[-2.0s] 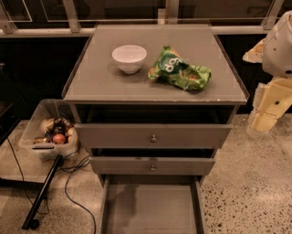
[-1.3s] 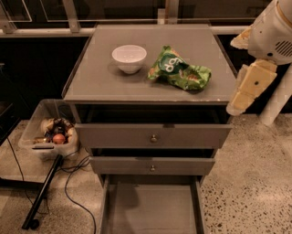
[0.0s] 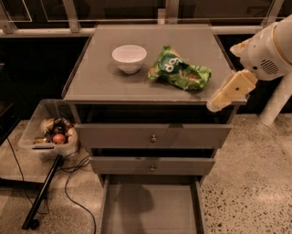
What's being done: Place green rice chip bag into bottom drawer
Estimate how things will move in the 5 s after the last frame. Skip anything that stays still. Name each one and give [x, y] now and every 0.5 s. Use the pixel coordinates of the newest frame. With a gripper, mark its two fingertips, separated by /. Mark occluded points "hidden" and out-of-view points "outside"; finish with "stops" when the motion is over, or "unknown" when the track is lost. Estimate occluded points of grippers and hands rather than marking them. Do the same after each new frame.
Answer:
robot gripper: [211, 108]/[231, 50] [195, 100]/[213, 42] [184, 94]/[203, 38] [178, 93]/[195, 41] [172, 90]/[188, 41] [169, 86]/[185, 40] [175, 89]/[190, 44] [180, 92]/[194, 50] [180, 88]/[190, 57] [180, 82]/[187, 61] [181, 76]/[186, 65]

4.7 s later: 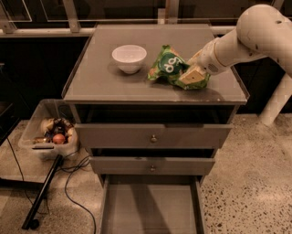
green rice chip bag: [177, 70] [177, 70] [180, 71] [186, 73] [193, 75] [201, 81] [210, 93] [201, 104] [178, 138] [164, 161] [155, 173]
robot gripper: [180, 80]/[187, 63] [181, 76]/[186, 65] [185, 77]/[190, 65] [192, 78]/[196, 66] [201, 81]/[206, 69] [210, 88]/[216, 75] [222, 103]/[227, 88] [212, 114]/[218, 100] [189, 148]/[193, 133] [174, 172]/[178, 159] [163, 185]/[167, 173]

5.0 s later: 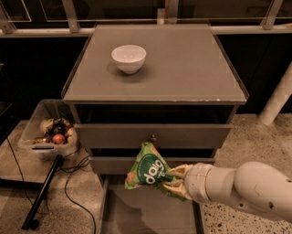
green rice chip bag: [155, 173] [156, 176] [154, 178] [155, 189] [157, 202] [159, 203] [162, 198] [168, 192] [165, 193] [163, 195] [162, 198]
robot gripper: [163, 185]/[167, 173] [163, 187]/[167, 175] [162, 189]/[166, 177] [162, 198]/[166, 187] [163, 210]/[167, 200] [165, 211]/[168, 202] [167, 207]/[171, 198] [172, 200]/[176, 192] [170, 201]/[174, 193] [168, 203]/[172, 195] [165, 206]/[169, 198]

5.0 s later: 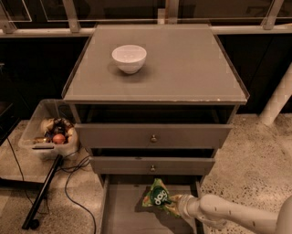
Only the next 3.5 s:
green rice chip bag: [162, 198] [159, 198] [157, 199] [156, 202] [155, 205] stops
robot gripper: [165, 206]/[169, 198] [163, 206]/[167, 199] [161, 207]/[165, 199] [160, 209]/[163, 201] [160, 211]/[162, 204] [160, 212]/[163, 204] [160, 212]/[163, 204] [161, 218]/[165, 200]

